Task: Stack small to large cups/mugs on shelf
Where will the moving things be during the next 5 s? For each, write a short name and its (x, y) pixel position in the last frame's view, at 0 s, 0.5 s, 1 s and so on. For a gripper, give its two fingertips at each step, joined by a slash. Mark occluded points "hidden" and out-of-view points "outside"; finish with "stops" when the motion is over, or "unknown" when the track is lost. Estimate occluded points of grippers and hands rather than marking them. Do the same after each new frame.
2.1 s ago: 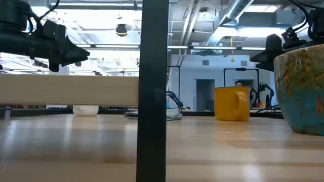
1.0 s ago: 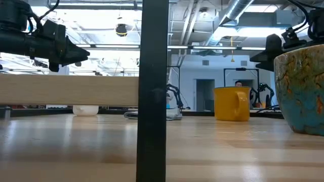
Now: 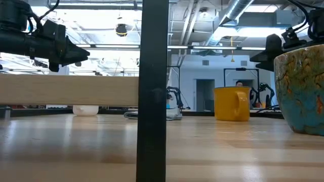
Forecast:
robot's left gripper: (92, 60)/(93, 57) (92, 60)/(93, 57) (92, 60)/(93, 57) (92, 60)/(93, 56) (93, 54)/(94, 51) (92, 52)/(95, 51) (92, 64)/(93, 65) (89, 81)/(90, 81) (86, 94)/(87, 95) (86, 96)/(87, 97) (84, 97)/(85, 97)

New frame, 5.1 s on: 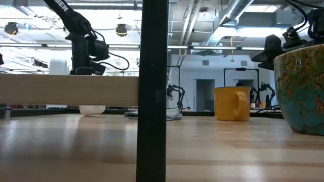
white mug: (92, 100) (87, 99) (70, 95) (48, 64) (22, 32) (0, 24) hidden hidden hidden hidden hidden
robot's left gripper: (85, 97)/(86, 97) (89, 96)/(89, 96) (69, 91)/(69, 91) (55, 69)/(55, 69) (27, 42)/(27, 42) outside outside outside outside outside outside

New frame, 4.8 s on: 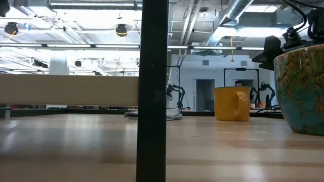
robot's left gripper: outside outside outside outside outside (93, 23)/(96, 19) (126, 12)/(128, 5) (114, 34)/(116, 27) (110, 41)/(114, 35) (109, 43)/(113, 37) (109, 42)/(113, 38)
robot's right gripper: (253, 61)/(260, 66) (253, 61)/(260, 66) (253, 61)/(260, 66) (253, 61)/(260, 66) (253, 61)/(260, 66) (253, 60)/(260, 67) (253, 60)/(260, 67) (252, 60)/(260, 67) (252, 60)/(260, 67) (250, 40)/(253, 52) (252, 20)/(255, 29)

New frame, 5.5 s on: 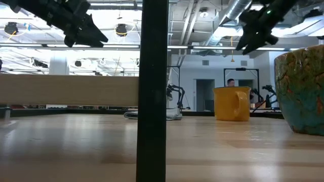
yellow mug: (232, 104) (232, 104) (232, 104) (231, 104) (231, 103) (226, 97) (200, 50) (186, 7) hidden hidden (82, 4)
robot's left gripper: (107, 47)/(111, 43) (105, 50)/(109, 46) (104, 52)/(108, 49) (104, 52)/(108, 49) (104, 52)/(108, 49) (104, 52)/(107, 49) (104, 52)/(107, 49) (101, 56)/(104, 53) (100, 59)/(103, 56) (97, 63)/(101, 61) (98, 63)/(101, 60)
robot's right gripper: (236, 50)/(243, 54) (235, 73)/(242, 76) (233, 83)/(240, 86) (232, 97)/(237, 99) (231, 100)/(232, 101) (227, 96)/(228, 97) (204, 54)/(205, 55) outside outside outside (109, 8)/(111, 11)

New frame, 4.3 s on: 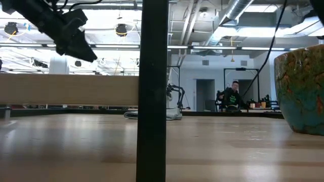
yellow mug: hidden hidden (98, 20) (112, 61) (111, 87) (112, 96) (111, 95) (109, 96) (107, 97) stops
wooden shelf with black metal frame: (101, 90) (101, 90) (101, 90) (101, 90) (98, 89) stops
robot's left gripper: (97, 63)/(101, 61) (98, 63)/(101, 61) (98, 60)/(102, 57) (98, 56)/(101, 53) stops
robot's right gripper: outside (107, 2)/(109, 6) (127, 35)/(129, 37) (131, 65)/(132, 66) (128, 89)/(130, 90) (128, 89)/(132, 90) (127, 88)/(131, 90) (126, 87)/(130, 89) (122, 84)/(133, 90) (124, 61)/(135, 69) (160, 4)/(167, 11)

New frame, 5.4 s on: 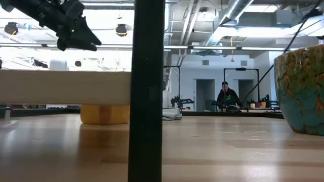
yellow mug: (105, 98) (105, 98) (105, 98) (105, 98) (105, 98) (105, 98) (105, 98) (105, 98) (101, 98) (101, 83) (101, 69)
robot's left gripper: (101, 51)/(104, 46) (101, 50)/(105, 45) (104, 45)/(105, 38) (118, 43)/(120, 37) (109, 70)/(113, 67) (106, 85)/(109, 82) (111, 86)/(113, 84) (108, 98)/(109, 97) (106, 103)/(106, 103) (108, 100)/(108, 100) (105, 66)/(105, 66)
robot's right gripper: outside outside (259, 32)/(264, 38) stops

